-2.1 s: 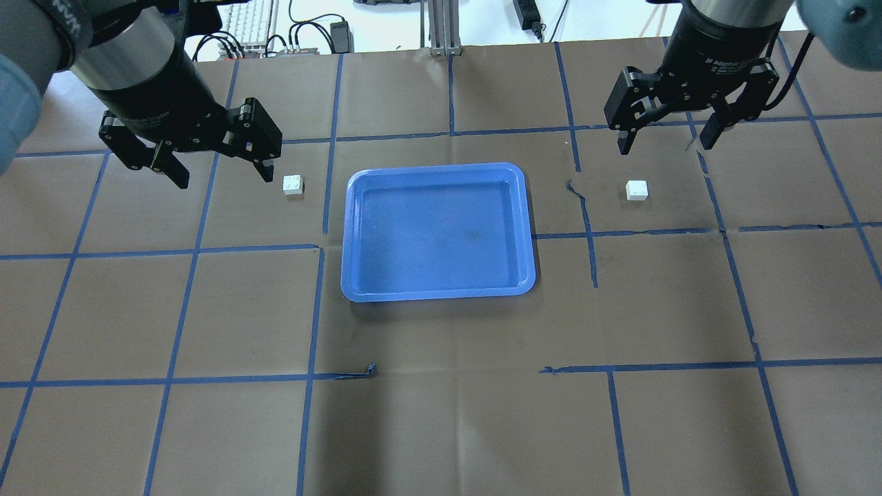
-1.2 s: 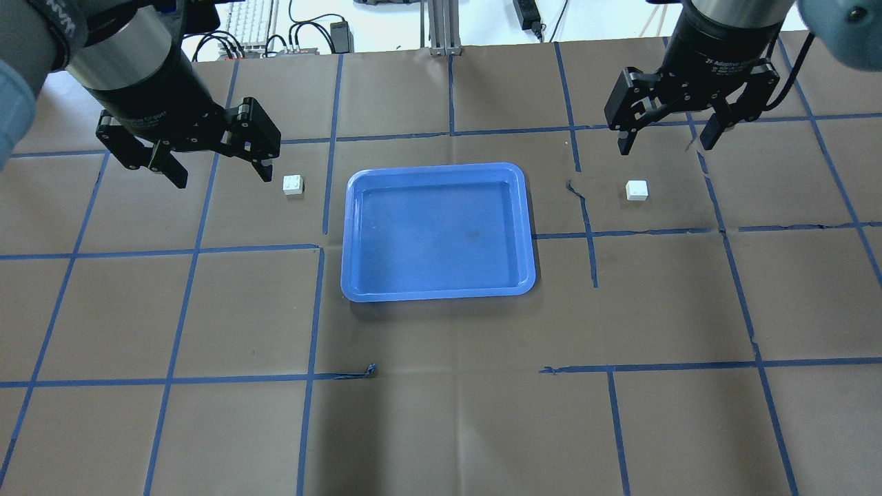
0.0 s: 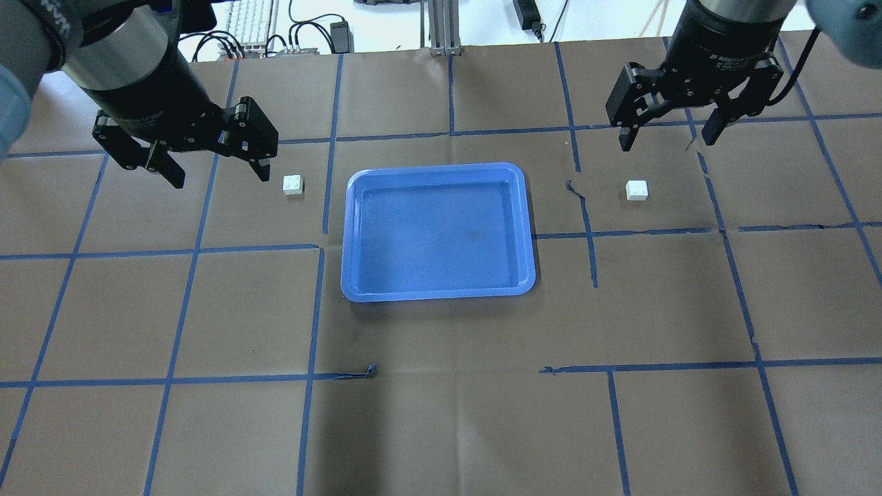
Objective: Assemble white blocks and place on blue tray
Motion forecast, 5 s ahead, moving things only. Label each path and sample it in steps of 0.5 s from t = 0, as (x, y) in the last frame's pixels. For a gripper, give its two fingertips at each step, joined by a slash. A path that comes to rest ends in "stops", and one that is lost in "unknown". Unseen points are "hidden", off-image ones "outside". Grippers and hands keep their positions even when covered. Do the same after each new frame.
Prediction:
white block: (292, 185) (292, 185) (292, 185) (292, 185) (292, 185) (292, 185) (293, 183) (304, 176) (372, 192) (408, 224) hidden
robot's left gripper: (190, 182)/(266, 174) (189, 182)/(266, 174) (192, 171)/(262, 161) (235, 145)/(290, 139) (260, 161)/(306, 158) (271, 176)/(312, 173) (285, 179)/(302, 179) (295, 169)/(312, 170) (369, 181)/(383, 191) (413, 210)/(416, 226) (431, 228)/(431, 244)
robot's right gripper: (626, 146)/(702, 141) (627, 145)/(702, 138) (628, 146)/(703, 137) (633, 149)/(701, 130) (647, 160)/(689, 119) (678, 149)/(683, 98) (702, 129)/(685, 82) (705, 150)/(688, 106) (683, 173)/(673, 131) (663, 194)/(653, 153) (653, 209)/(643, 169)

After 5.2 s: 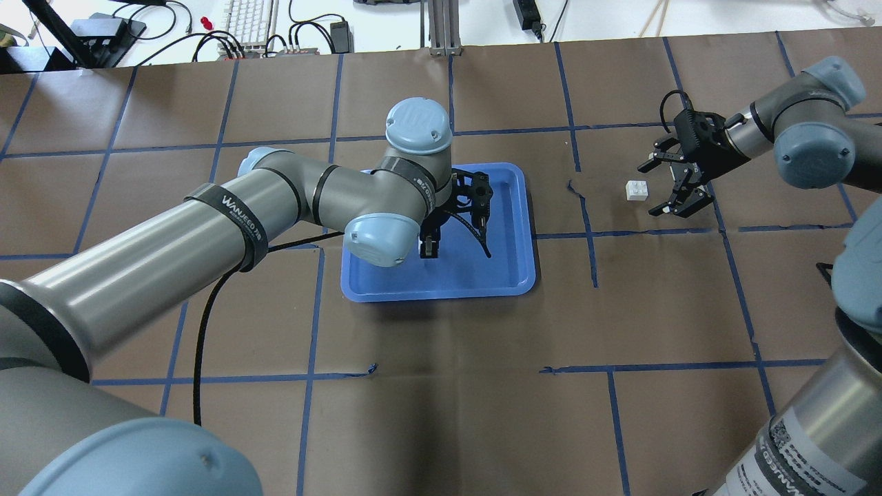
white block: (635, 190) (636, 192) (638, 196) (647, 171) (629, 158) (548, 177) (485, 201) (464, 226) (453, 242) (448, 250) (446, 252)
robot's left gripper: (431, 231)/(432, 248) (433, 236)/(433, 256) (430, 211)/(430, 255) (389, 201)/(392, 251) (309, 203)/(324, 260) (237, 193)/(288, 229) (206, 182)/(276, 186) (202, 181)/(275, 175) stops
robot's right gripper: (651, 212)/(642, 172) (647, 216)/(638, 180) (642, 204)/(638, 189) (650, 181)/(647, 165) (637, 166)/(632, 149) (550, 187)/(546, 170) (484, 209)/(483, 192) (463, 236)/(463, 219) (454, 251)/(455, 235) (449, 260)/(450, 243) (448, 262)/(449, 245)

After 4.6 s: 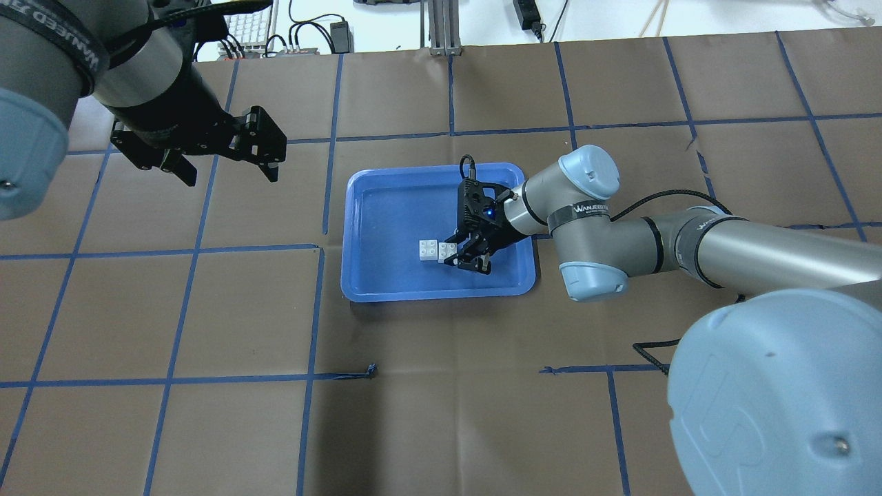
robot's right gripper: (449, 261)/(449, 245) (448, 262)/(449, 245) (448, 258)/(449, 242) (447, 258)/(449, 242) (447, 258)/(449, 242) (448, 262)/(450, 237) (449, 257)/(454, 216) (463, 229)/(475, 188) (513, 222)/(544, 188) (572, 184)/(626, 166) (612, 153)/(682, 143)

